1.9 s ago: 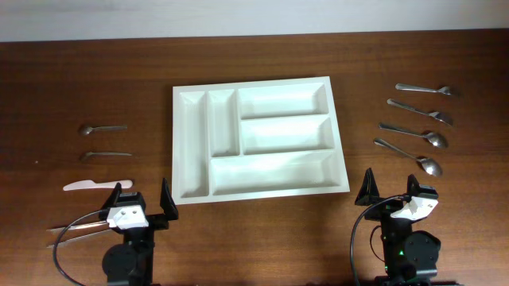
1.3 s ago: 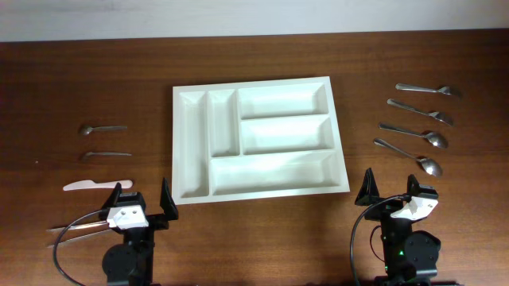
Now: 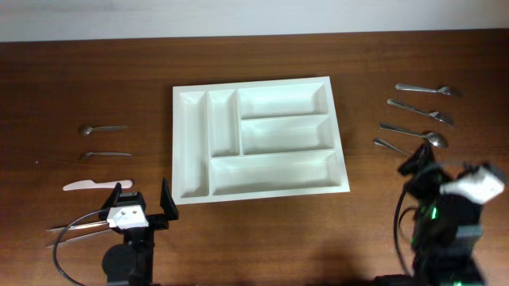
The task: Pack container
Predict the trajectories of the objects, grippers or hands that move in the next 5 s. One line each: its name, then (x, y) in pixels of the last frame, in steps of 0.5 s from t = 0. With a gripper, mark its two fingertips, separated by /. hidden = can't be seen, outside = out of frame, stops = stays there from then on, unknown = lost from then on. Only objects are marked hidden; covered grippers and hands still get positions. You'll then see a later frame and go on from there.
large metal spoon: (412, 158) (412, 158) (412, 158) (412, 158) (412, 158) (412, 158) (411, 159) (410, 161) (397, 128) (350, 96) (282, 107)
robot's right gripper: (424, 146)/(459, 174) (398, 127)/(426, 160) (419, 148)/(418, 183) (414, 146)/(407, 179) (413, 150)/(405, 180) (410, 156)/(404, 186) (410, 157)/(407, 177) (409, 164)/(409, 167) (414, 148)/(414, 148) (347, 93)/(347, 93) (303, 100)/(304, 102)

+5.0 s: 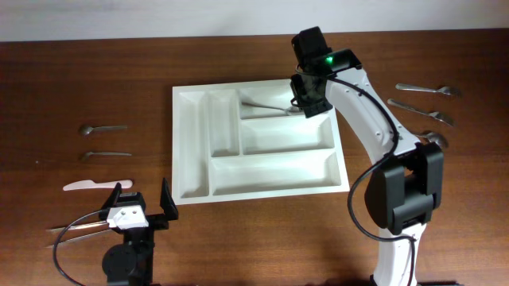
large metal spoon: (417, 135) (417, 135) (417, 135) (417, 135) (416, 136) (415, 134) (370, 93) (298, 98) (279, 106) stops
robot's right gripper: (303, 102)/(303, 103) (357, 92)/(364, 125) (413, 110)/(412, 141) (414, 115)/(413, 144) (409, 126)/(409, 146) (408, 137)/(408, 137) (362, 93)/(362, 93) (293, 97)/(295, 101) (311, 80)/(319, 112) (418, 83)/(414, 114) (429, 94)/(425, 124)

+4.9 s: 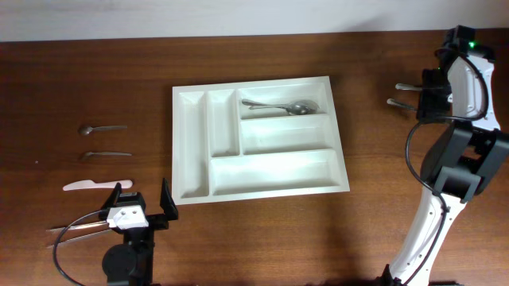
metal fork: (422, 112) (422, 112) (421, 115) (421, 117) (387, 118) (330, 118) (285, 118) (288, 121) (292, 141) stops
robot's right gripper: (427, 92)/(423, 122) (427, 103)/(423, 132) (422, 108)/(420, 131) (420, 119)/(420, 121) (420, 116)/(420, 116) (337, 104)/(337, 104) (285, 119)/(285, 119) (289, 123)/(289, 123) (293, 131)/(296, 136) (328, 86)/(343, 114) (440, 41)/(442, 77)

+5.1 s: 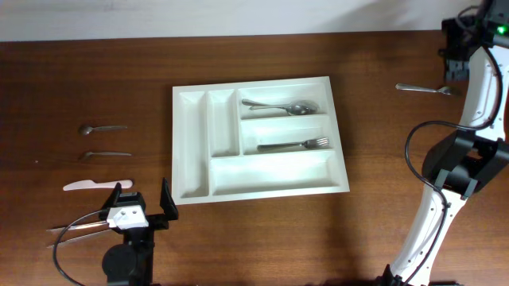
metal fork: (429, 90) (429, 90) (429, 90) (429, 90) (429, 90) (429, 91) (432, 101) (441, 113) (446, 121) stops
robot's right gripper: (445, 30)/(448, 67) (430, 49)/(430, 49) (420, 69)/(420, 69) (430, 82)/(430, 82) (431, 86)/(431, 86) (429, 87)/(429, 87) (425, 100)/(425, 100) (426, 108)/(428, 116) (430, 91)/(448, 119) (446, 105)/(473, 129) (430, 107)/(457, 128)

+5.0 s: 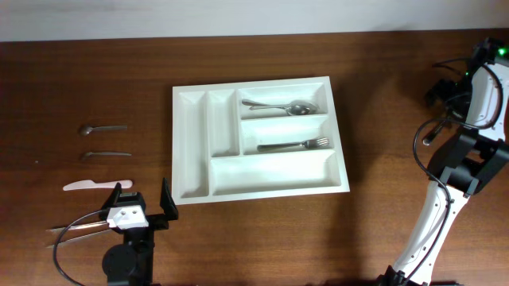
metal fork: (446, 121) (445, 120) (444, 118) (434, 110) (388, 74) (328, 89) (297, 115) (293, 128) (293, 137) (293, 143) (293, 143)
robot's right gripper: (430, 107)/(457, 128) (426, 110)/(452, 133) (435, 118)/(442, 124) (439, 125)/(439, 125) (402, 77)/(402, 77) (312, 85)/(312, 85) (293, 115)/(293, 115) (291, 137)/(293, 141) (300, 95)/(319, 123) (422, 60)/(459, 79) (417, 80)/(456, 93)

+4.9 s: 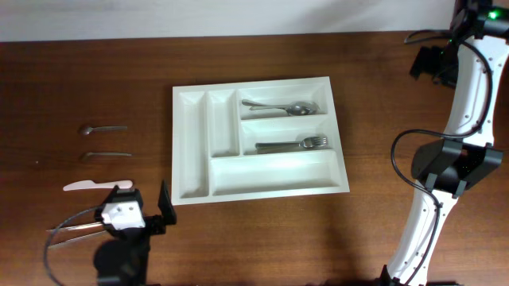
metal tongs: (92, 229) (92, 229) (92, 229) (92, 229) (92, 229) (92, 229) (92, 229) (91, 226) (87, 220) (112, 177) (205, 151)
robot's left gripper: (116, 183)/(160, 178) (79, 196)/(125, 173) (88, 255)/(94, 208) (92, 262)/(89, 221) (96, 242)/(100, 204) (106, 246)/(108, 209) (110, 250)/(112, 213) (112, 246)/(109, 209) (111, 231)/(111, 223) (97, 179)/(98, 174) (225, 133)/(229, 130)

